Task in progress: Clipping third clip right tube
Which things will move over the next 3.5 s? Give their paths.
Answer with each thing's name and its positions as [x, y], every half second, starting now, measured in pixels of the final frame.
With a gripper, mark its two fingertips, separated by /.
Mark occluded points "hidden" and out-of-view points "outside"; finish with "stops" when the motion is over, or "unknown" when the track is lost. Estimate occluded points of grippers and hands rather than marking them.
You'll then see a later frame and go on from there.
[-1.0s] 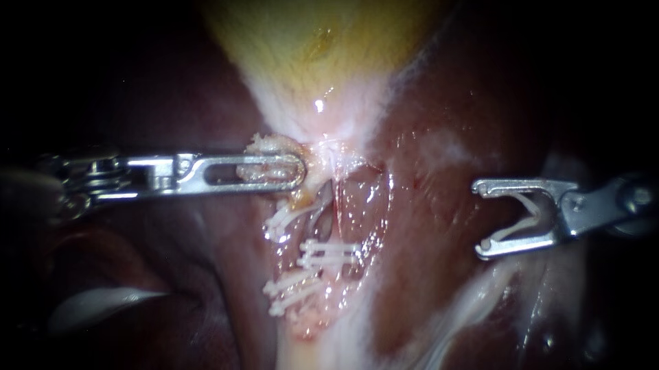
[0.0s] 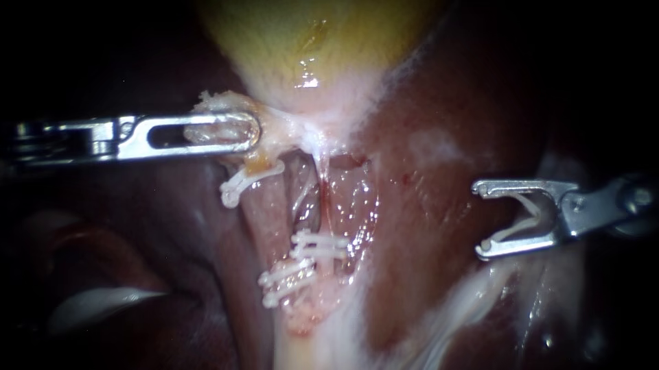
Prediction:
white surgical clip: [514, 218] [480, 217] [410, 202] [381, 202] [352, 201] [329, 202] [329, 200] [328, 175]
right gripper: [475, 187]/[478, 253] [442, 189]/[441, 251] [378, 178]/[369, 233] [349, 179]/[341, 229] [320, 180]/[313, 225] [297, 184]/[291, 226] [295, 181]/[292, 222] [293, 170]/[291, 180]

